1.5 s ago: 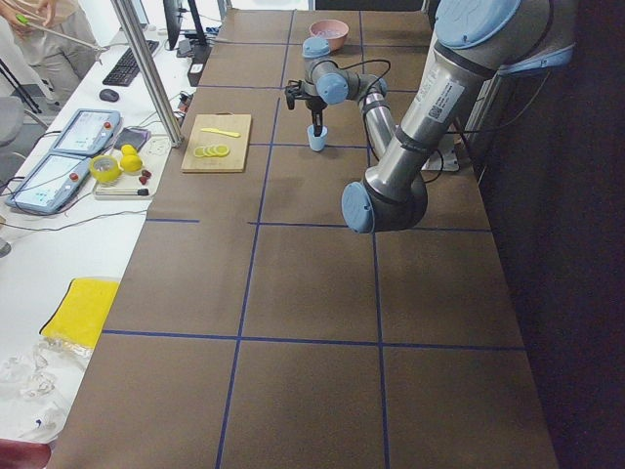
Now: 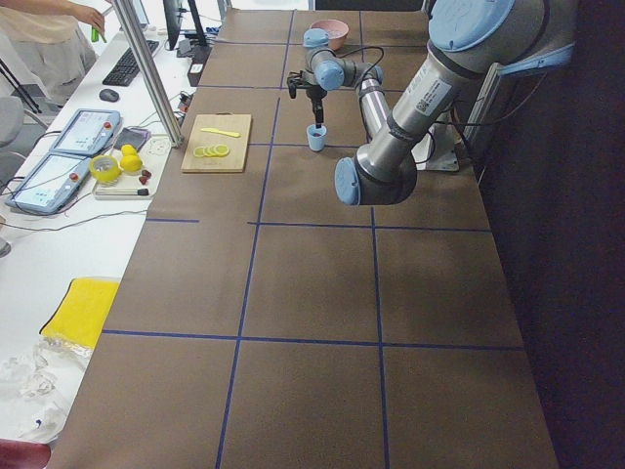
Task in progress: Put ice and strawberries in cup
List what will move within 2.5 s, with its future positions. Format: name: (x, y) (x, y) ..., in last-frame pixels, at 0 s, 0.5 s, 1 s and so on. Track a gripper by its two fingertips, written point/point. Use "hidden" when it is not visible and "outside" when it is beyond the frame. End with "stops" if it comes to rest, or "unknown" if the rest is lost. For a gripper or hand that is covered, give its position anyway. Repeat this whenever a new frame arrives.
robot's left gripper: (318, 130)/(315, 115) (292, 160)/(296, 144) (255, 215)/(269, 194) (250, 299)/(265, 268) (272, 339)/(280, 304) (276, 345)/(284, 309)

